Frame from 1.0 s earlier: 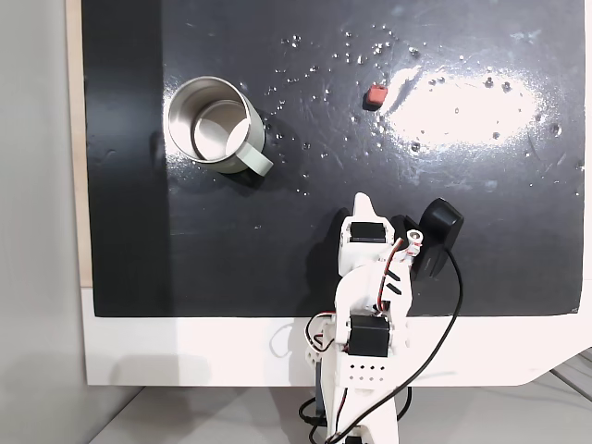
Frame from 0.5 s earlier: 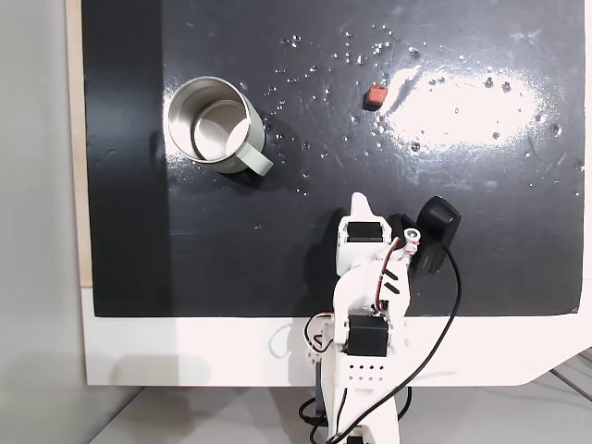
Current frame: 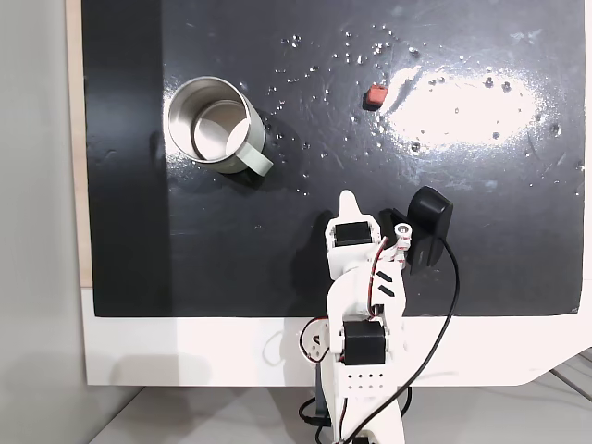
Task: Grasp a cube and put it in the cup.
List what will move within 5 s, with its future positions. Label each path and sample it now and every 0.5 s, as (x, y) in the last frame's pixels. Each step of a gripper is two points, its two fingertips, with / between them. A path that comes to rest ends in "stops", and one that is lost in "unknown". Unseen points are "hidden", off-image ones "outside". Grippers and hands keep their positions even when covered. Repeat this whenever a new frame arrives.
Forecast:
gripper: (352, 194)/(352, 194) (369, 160)/(369, 160) (390, 118)/(390, 118) (395, 88)/(395, 88) (389, 85)/(389, 85) (387, 100)/(397, 50) (392, 106)/(403, 55) (388, 109)/(399, 60) (381, 111)/(390, 66) (378, 111)/(386, 67) (379, 112)/(381, 103)

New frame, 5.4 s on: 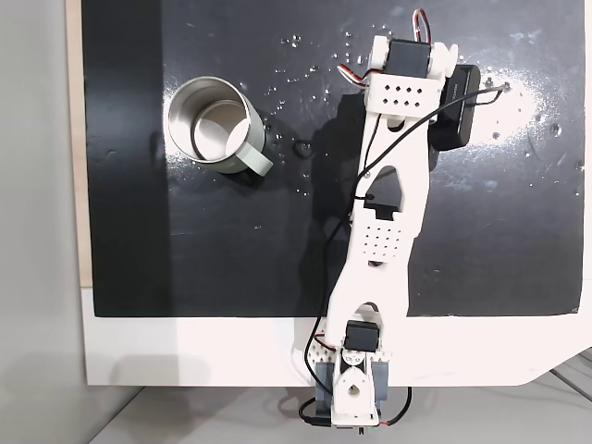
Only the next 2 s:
gripper: (381, 111)/(383, 103) (373, 92)/(375, 83) (364, 90)/(365, 79) (246, 102)/(243, 93) (227, 115)/(223, 107)

